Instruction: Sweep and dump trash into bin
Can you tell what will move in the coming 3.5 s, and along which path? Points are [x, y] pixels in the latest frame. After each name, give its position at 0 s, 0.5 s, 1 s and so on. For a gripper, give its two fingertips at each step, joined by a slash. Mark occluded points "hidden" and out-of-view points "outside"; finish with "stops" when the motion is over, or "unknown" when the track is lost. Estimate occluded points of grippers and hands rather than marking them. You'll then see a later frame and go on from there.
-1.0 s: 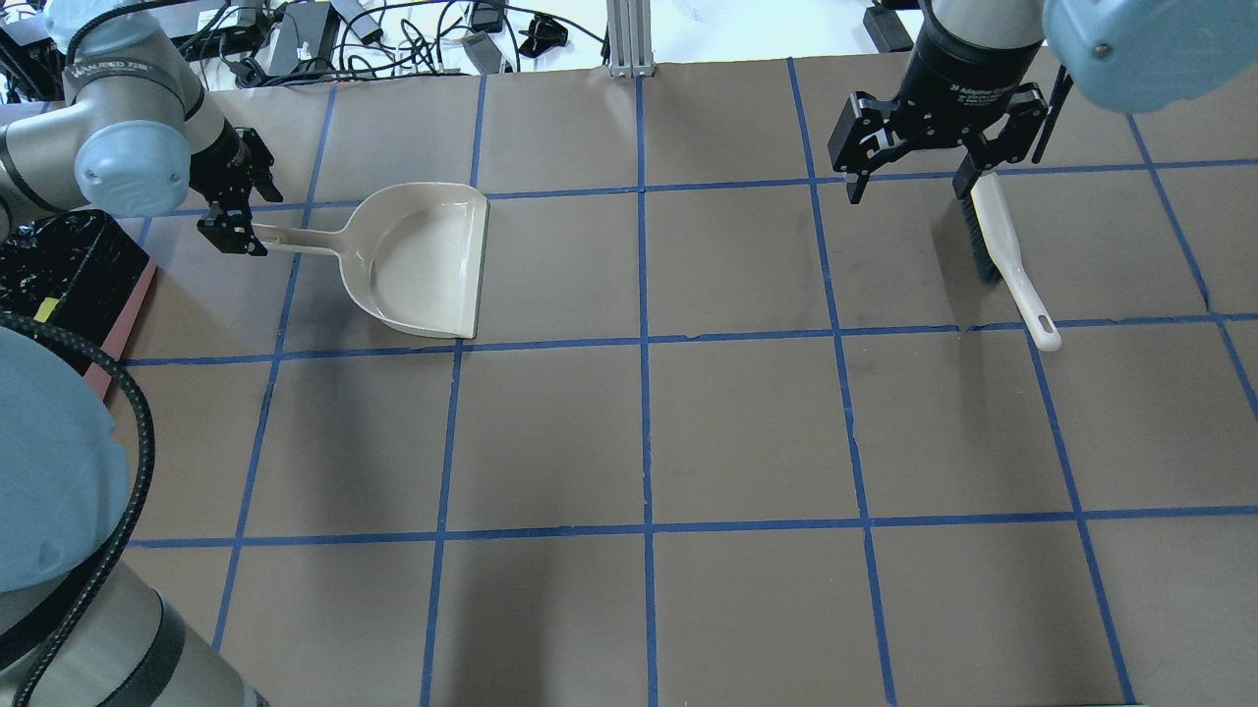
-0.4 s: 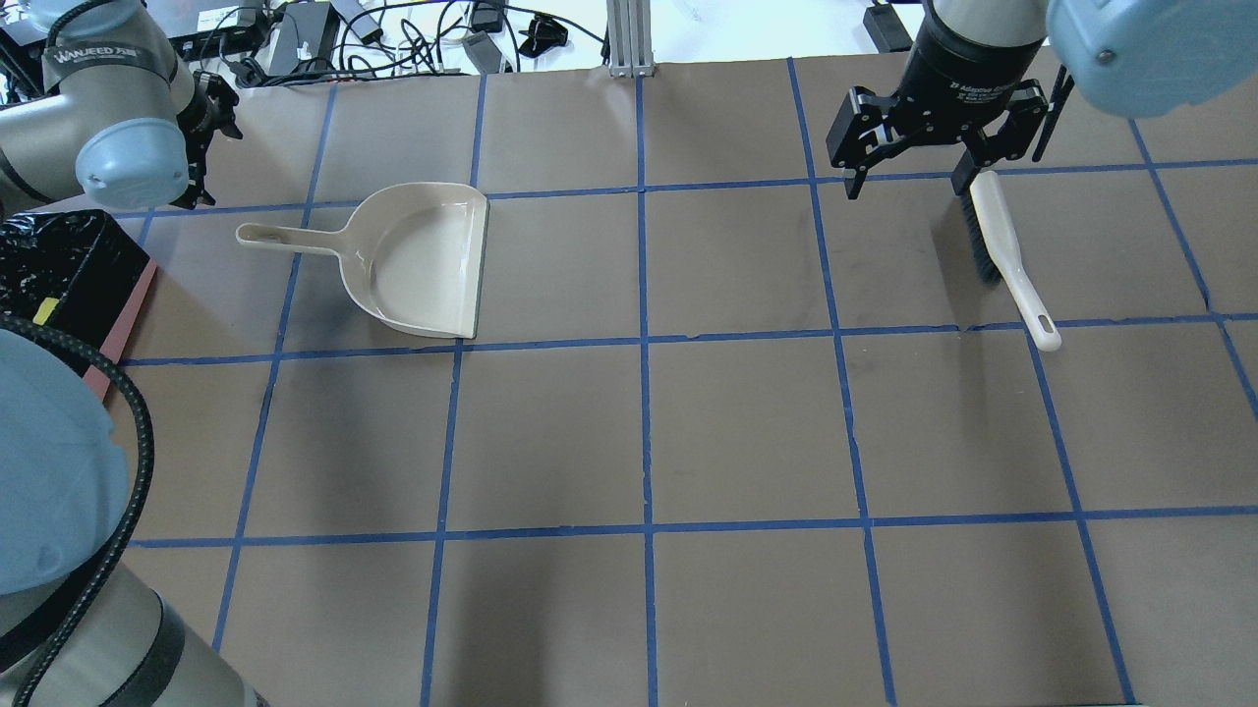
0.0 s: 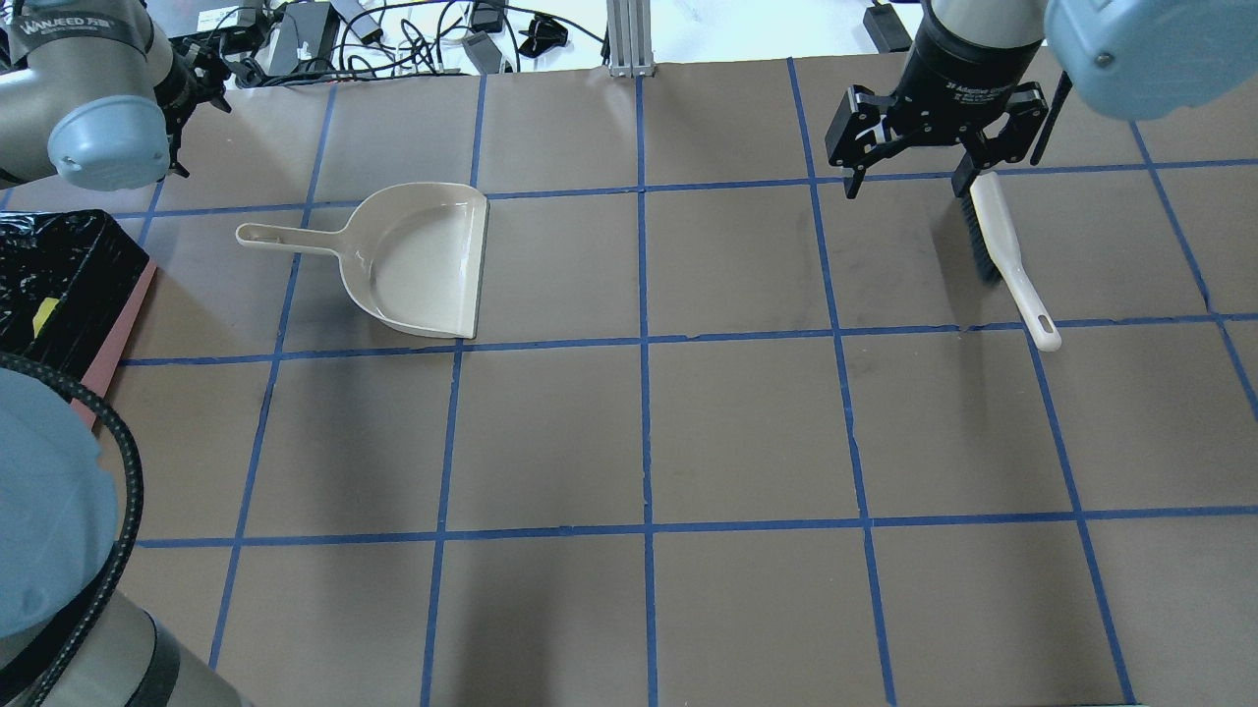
robot's left gripper: [183, 172]/[221, 112] [184, 172]/[252, 127] [232, 140]/[319, 111] [288, 138]/[382, 127] [325, 158]/[420, 165] [348, 210]/[440, 217] [328, 225]/[421, 233] [329, 228]/[421, 235]

